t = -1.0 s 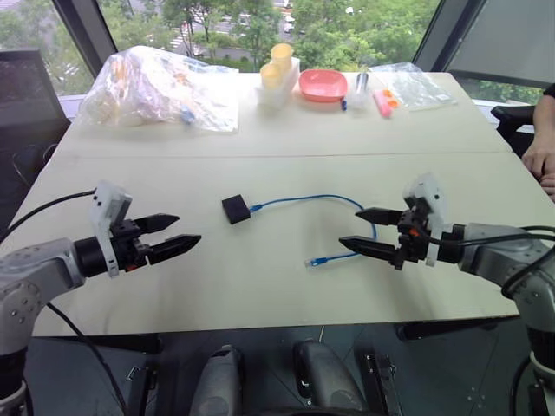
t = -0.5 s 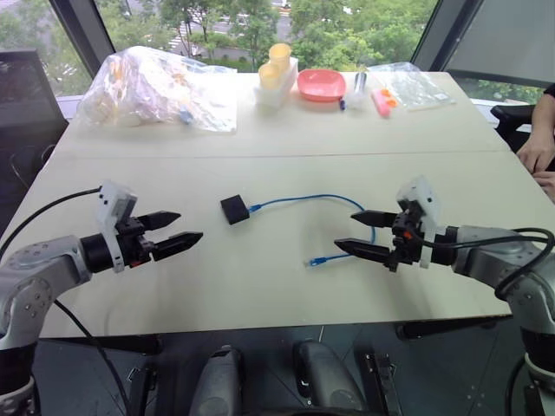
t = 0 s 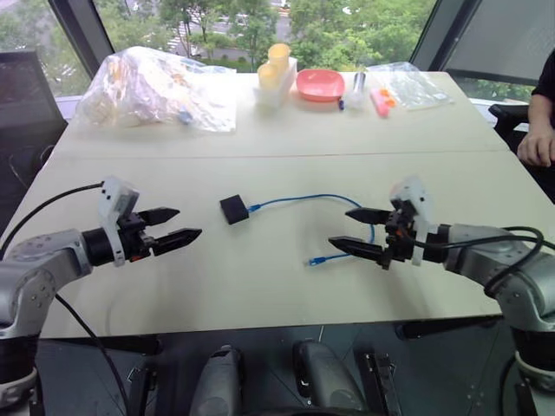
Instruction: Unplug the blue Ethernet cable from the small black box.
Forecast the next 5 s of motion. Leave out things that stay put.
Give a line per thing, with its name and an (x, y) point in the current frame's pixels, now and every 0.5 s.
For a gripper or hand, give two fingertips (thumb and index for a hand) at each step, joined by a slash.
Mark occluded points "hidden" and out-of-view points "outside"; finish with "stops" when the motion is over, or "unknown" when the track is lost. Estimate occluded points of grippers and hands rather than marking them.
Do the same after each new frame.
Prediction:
small black box: (235, 209) (235, 209) (226, 213) (229, 187) (231, 161) (230, 147) (225, 152) (224, 147) stops
blue Ethernet cable: (326, 223) (326, 223) (320, 227) (322, 219) (323, 210) (323, 205) (318, 205) (319, 205) (318, 205) (317, 205) (311, 204)
left gripper: (180, 211)/(203, 231) (166, 191)/(179, 218) (154, 210)/(173, 236) (188, 180)/(202, 200) (223, 150)/(231, 165) (242, 134)/(246, 144) (237, 138)/(241, 147) (238, 133)/(242, 142) stops
right gripper: (344, 213)/(328, 239) (264, 192)/(254, 219) (253, 212)/(251, 219) (258, 187)/(256, 193) (262, 162)/(262, 167) (267, 146)/(267, 153) (285, 139)/(279, 157) (264, 147)/(257, 166) (252, 147)/(246, 165) (247, 144)/(241, 161) (242, 150)/(239, 156)
hand on the left: (553, 159)/(546, 166) (548, 152)/(540, 159) (534, 143)/(526, 152) (535, 142)/(527, 151) (535, 142)/(527, 150) (537, 143)/(530, 152) (543, 146)/(534, 155) (539, 159)/(528, 166) (534, 162)/(523, 168) (539, 163)/(527, 169) (541, 165)/(529, 170)
hand on the right: outside outside outside outside outside outside outside (532, 176)/(538, 184) (525, 168)/(528, 175) stops

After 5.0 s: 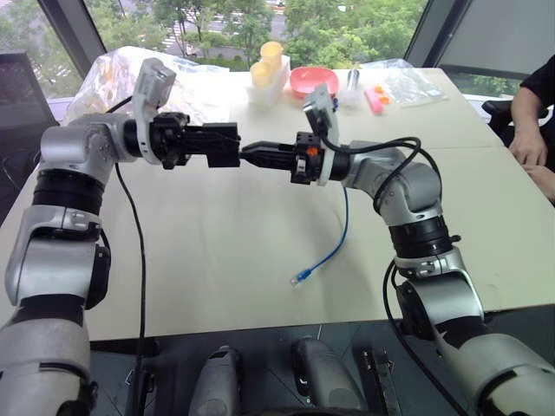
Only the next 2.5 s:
small black box: (222, 146) (225, 147) (225, 149) (222, 146) (252, 175) (243, 193)
blue Ethernet cable: (311, 204) (313, 205) (315, 205) (347, 203) (349, 215) (352, 216)
left gripper: (237, 132)/(241, 140) (239, 133)/(244, 141) (240, 135)/(244, 144) (235, 133)/(239, 141) (262, 164)/(268, 172) (244, 188)/(265, 196)
right gripper: (242, 150)/(239, 156) (244, 152)/(242, 157) (249, 153)/(247, 159) (311, 155)/(310, 159) (330, 160)/(333, 175) (342, 162)/(309, 176)
hand on the left: (541, 165)/(529, 170) (540, 165)/(528, 170) (541, 165)/(529, 171) (544, 167)/(532, 172) (540, 165)/(528, 171) (549, 172)/(538, 177)
hand on the right: (524, 166)/(528, 173) (523, 166)/(527, 173) (524, 166)/(528, 174) (527, 169)/(532, 177) (525, 167)/(529, 175) (533, 174)/(539, 182)

